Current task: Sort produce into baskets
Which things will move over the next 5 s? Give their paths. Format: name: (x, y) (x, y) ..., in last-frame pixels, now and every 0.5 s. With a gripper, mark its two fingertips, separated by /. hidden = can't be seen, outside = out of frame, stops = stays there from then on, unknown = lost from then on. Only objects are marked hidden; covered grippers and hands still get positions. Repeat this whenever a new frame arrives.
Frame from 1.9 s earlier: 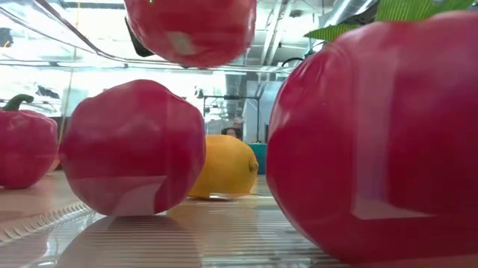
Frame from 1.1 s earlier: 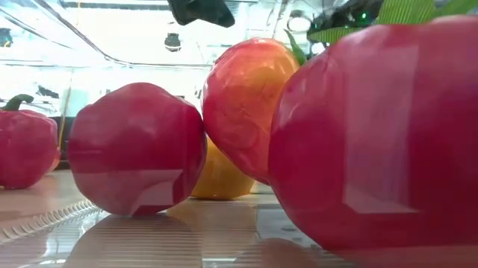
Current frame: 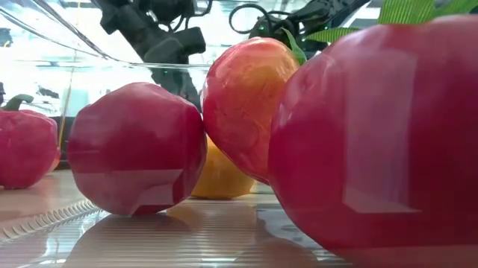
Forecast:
right gripper: (258, 123)/(284, 123) (247, 141)/(273, 141) (241, 152)/(267, 152) (239, 158)/(263, 158) (239, 159)/(262, 159) (271, 123)/(293, 123) (314, 103)/(336, 103) (332, 130)/(355, 130) (340, 145)/(366, 145) outside outside

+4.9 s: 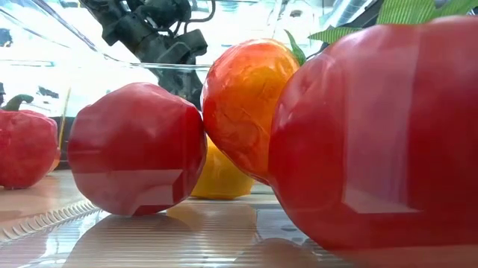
left gripper: (205, 128)/(194, 130) (202, 123)/(191, 125) (152, 117)/(144, 117) (116, 109)/(109, 107) (77, 101)/(69, 97) (52, 98)/(39, 94) (50, 100)/(36, 97) (39, 112)/(23, 105) (34, 124)/(13, 112) (36, 138)/(9, 115) (33, 140)/(5, 118)

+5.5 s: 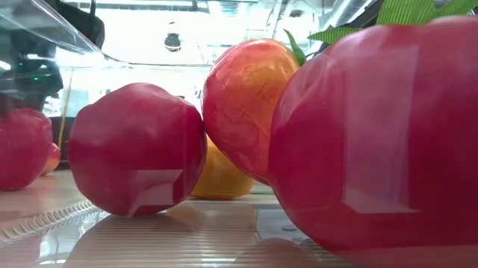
red bell pepper: (16, 148) (13, 147) (64, 119) (178, 73) hidden hidden hidden hidden hidden hidden hidden
left gripper: (31, 141)/(1, 121) (30, 141)/(1, 125) (74, 116)/(59, 103) (172, 75)/(185, 61) (218, 115)/(236, 104) (237, 136)/(255, 130) (238, 138)/(260, 132) (238, 138)/(262, 132) (197, 122)/(212, 117) (147, 118)/(156, 115) (115, 126)/(115, 123)
right gripper: outside outside outside (326, 98)/(348, 98) (314, 89)/(336, 89) stops

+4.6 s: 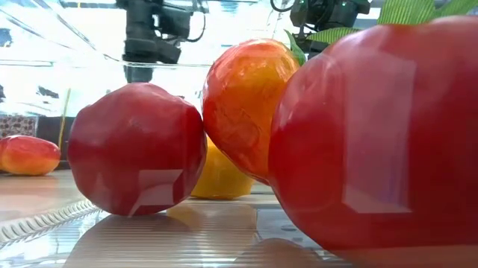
red-orange mango: (28, 156) (28, 156) (28, 156) (28, 156) (25, 156) (25, 156) (75, 132) (101, 93) (120, 52) (140, 11) (130, 18)
left gripper: (137, 118)/(145, 115) (110, 128)/(108, 124) (82, 137)/(71, 133) (54, 147)/(34, 142) (43, 155)/(22, 152) (40, 155)/(26, 152) (84, 130)/(77, 125) (103, 100)/(103, 87) (115, 68)/(124, 48) (128, 36)/(145, 8) outside

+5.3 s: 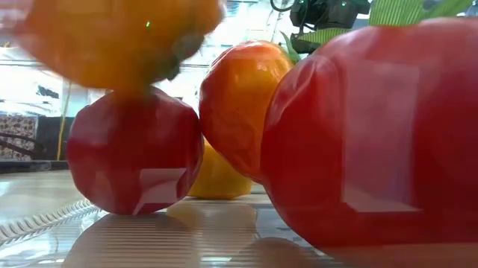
red-orange mango: (119, 30) (128, 80) stops
yellow lemon: (219, 167) (219, 167) (219, 167) (219, 167) (219, 167) (219, 167) (221, 167) (226, 168) (230, 168) (236, 168) (241, 165)
left gripper: outside outside outside outside outside outside outside outside (188, 169)/(252, 162) (195, 177)/(263, 172) (214, 189)/(271, 174)

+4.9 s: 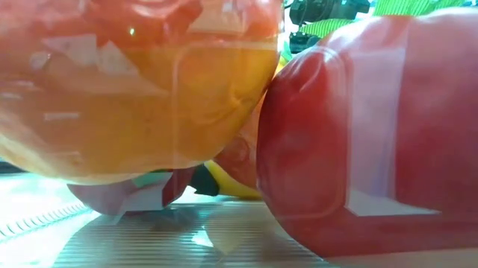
left gripper: (212, 194)/(270, 179) (220, 170)/(273, 155) outside outside outside outside outside outside outside outside outside
right gripper: (314, 89)/(336, 89) (314, 89)/(336, 89) (311, 89)/(334, 89) (296, 89)/(318, 89) (267, 89)/(289, 89) (257, 89)/(279, 89) (254, 89)/(276, 89) (258, 90)/(280, 90) (279, 92)/(301, 92) (295, 93)/(317, 93) outside

